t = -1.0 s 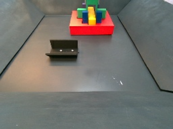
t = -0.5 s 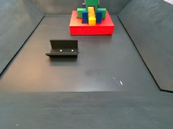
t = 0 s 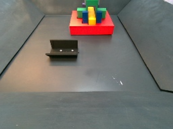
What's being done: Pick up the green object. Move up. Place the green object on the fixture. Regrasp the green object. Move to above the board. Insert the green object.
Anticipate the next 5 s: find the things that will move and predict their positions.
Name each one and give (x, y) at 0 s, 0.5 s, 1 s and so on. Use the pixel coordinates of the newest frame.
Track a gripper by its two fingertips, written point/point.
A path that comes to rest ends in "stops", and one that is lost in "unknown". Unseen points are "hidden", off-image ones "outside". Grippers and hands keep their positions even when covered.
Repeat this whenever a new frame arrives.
gripper: (88, 4)/(94, 4) (88, 2)/(94, 2) (88, 1)/(95, 1) outside/(96, 1) outside/(95, 1) (88, 1)/(94, 2) (88, 2)/(95, 3) (88, 3)/(95, 3) (88, 3)/(95, 4) stops

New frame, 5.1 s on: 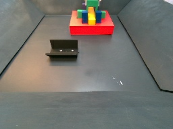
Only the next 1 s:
green arch-shaped block: (92, 11) (91, 13) (91, 15)
gripper: (88, 5)/(95, 6) (88, 8)/(94, 9) (87, 12)/(93, 12)

